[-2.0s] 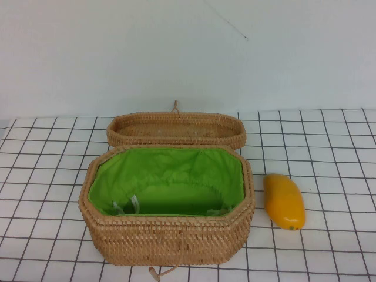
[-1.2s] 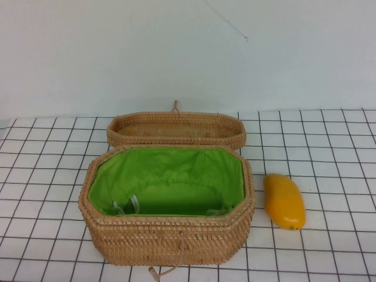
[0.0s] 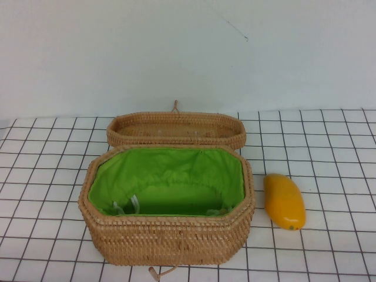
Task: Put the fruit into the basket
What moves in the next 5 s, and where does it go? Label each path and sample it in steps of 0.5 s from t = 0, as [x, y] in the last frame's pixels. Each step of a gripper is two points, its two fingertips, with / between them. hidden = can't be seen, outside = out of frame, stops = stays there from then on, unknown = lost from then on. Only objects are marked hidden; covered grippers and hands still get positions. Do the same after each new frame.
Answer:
robot's right gripper: outside outside outside outside outside outside outside outside [346, 143]/[346, 143] [292, 168]/[297, 164] [271, 171]/[293, 160]

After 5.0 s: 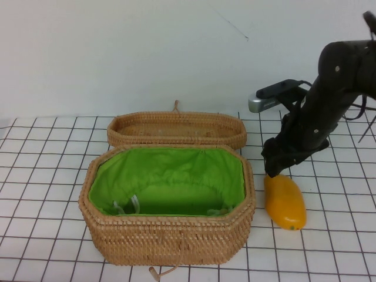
yellow mango: [285, 202] [286, 202] [296, 208] [305, 214] [312, 215] [317, 213] [341, 173] [298, 100] [207, 106] [190, 153] [174, 193]
robot's right gripper: [271, 171]/[293, 160] [269, 179]/[290, 169] [274, 194]/[295, 184] [283, 204]/[303, 192] [283, 209]/[303, 197] [285, 210]/[302, 199] [312, 171]/[330, 157] [285, 67]/[307, 55] [150, 124]/[157, 102] [149, 176]/[155, 158] [153, 193]/[160, 173]

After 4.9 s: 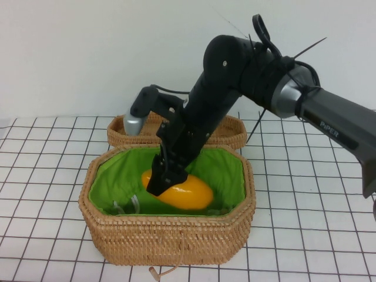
yellow mango: [178, 189] [157, 207] [150, 203] stops
robot's right gripper: [151, 190]/[158, 170] [147, 194]/[157, 173] [138, 169]/[153, 157] [174, 104]/[174, 104] [177, 97]/[177, 97] [204, 87]/[204, 87] [235, 46]/[235, 46] outside outside outside outside

